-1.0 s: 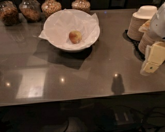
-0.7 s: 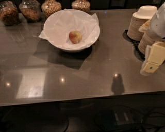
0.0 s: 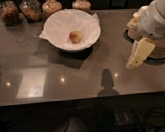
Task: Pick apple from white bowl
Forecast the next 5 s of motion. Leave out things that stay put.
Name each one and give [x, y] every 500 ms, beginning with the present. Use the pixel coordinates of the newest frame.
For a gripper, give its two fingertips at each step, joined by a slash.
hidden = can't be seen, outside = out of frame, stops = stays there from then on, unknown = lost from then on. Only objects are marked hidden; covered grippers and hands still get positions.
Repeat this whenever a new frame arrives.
robot gripper: [130, 67]/[128, 25] [113, 58]/[114, 18] [95, 48]/[101, 12] [89, 45]/[95, 10] [83, 42]/[90, 9] [78, 39]/[85, 10] [77, 39]/[83, 14] [77, 37]/[81, 20] [78, 34]/[78, 27] [74, 40]/[77, 27] [72, 44]/[77, 26]

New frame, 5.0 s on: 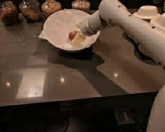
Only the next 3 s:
red-yellow apple: [75, 37] [75, 37] [75, 37] [75, 37] [75, 37] [72, 36] [69, 32]
robot gripper: [72, 44]/[77, 26] [73, 44]/[77, 27] [73, 45]/[77, 29] [72, 44]/[76, 30] [72, 43]/[76, 31] [70, 43]/[74, 29] [67, 39]/[70, 25]

